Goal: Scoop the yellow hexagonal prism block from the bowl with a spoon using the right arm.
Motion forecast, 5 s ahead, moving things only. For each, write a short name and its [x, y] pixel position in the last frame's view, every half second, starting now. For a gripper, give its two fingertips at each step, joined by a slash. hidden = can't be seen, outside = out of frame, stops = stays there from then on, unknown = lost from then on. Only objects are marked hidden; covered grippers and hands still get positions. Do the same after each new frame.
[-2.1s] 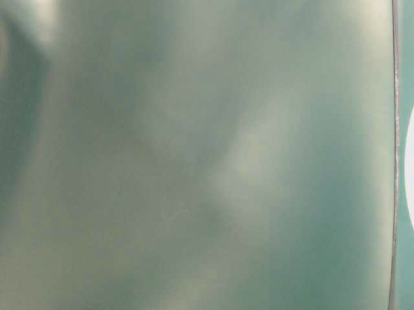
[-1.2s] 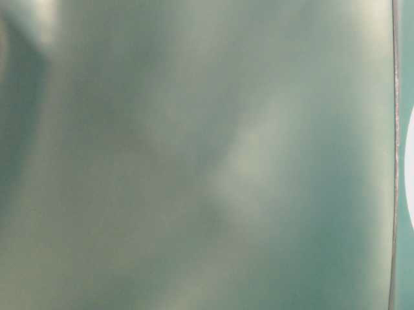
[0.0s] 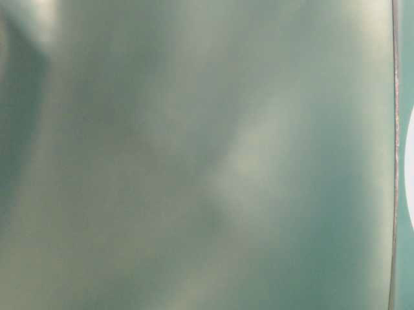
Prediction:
red plastic spoon: hidden hidden hidden [341, 74] [346, 82] [375, 90] [387, 81] [398, 71] [403, 71] [407, 98] [404, 119]
robot's right gripper: outside outside outside [299, 6]/[311, 23] [306, 39]/[319, 38] [327, 62]/[336, 59] [350, 80]/[354, 74] [390, 73]/[389, 65] outside/[413, 70] outside [404, 156]/[402, 141]

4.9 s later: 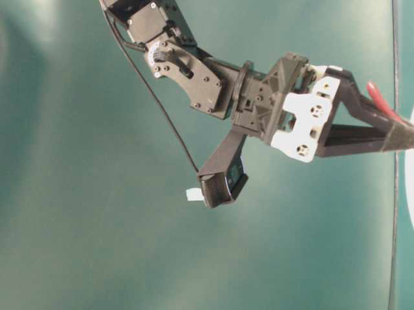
red plastic spoon: [405, 123] [398, 101] [392, 79] [390, 54] hidden hidden hidden hidden hidden hidden hidden
robot's right gripper: [408, 153]/[406, 138] [349, 157]/[353, 142] [305, 108]/[315, 100] [328, 9]/[341, 15] outside outside outside outside outside outside outside

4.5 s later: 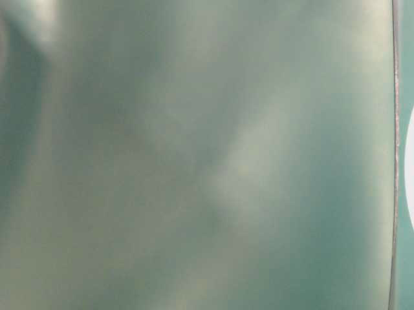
robot's right gripper: outside outside outside outside outside outside outside outside outside outside outside/[366, 18]

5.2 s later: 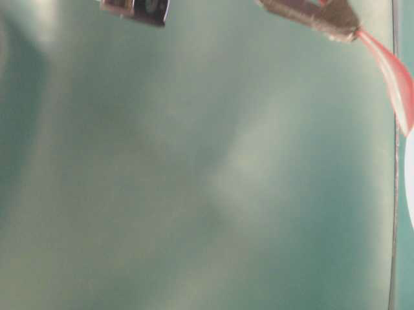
red plastic spoon: [389, 67] [394, 65] [398, 64] [402, 62] hidden hidden [392, 139] [394, 146] [393, 153] [360, 152] [314, 140]
yellow hexagonal block: hidden hidden hidden hidden hidden hidden hidden hidden [413, 225] [373, 211] [317, 186]
robot's right gripper: [342, 26]/[344, 38] [349, 58]/[349, 60] [386, 81]/[380, 80] outside outside outside [413, 168]/[403, 158] [407, 175]/[398, 165] [393, 171]/[386, 161] [342, 145]/[341, 139] [266, 105]/[274, 104]

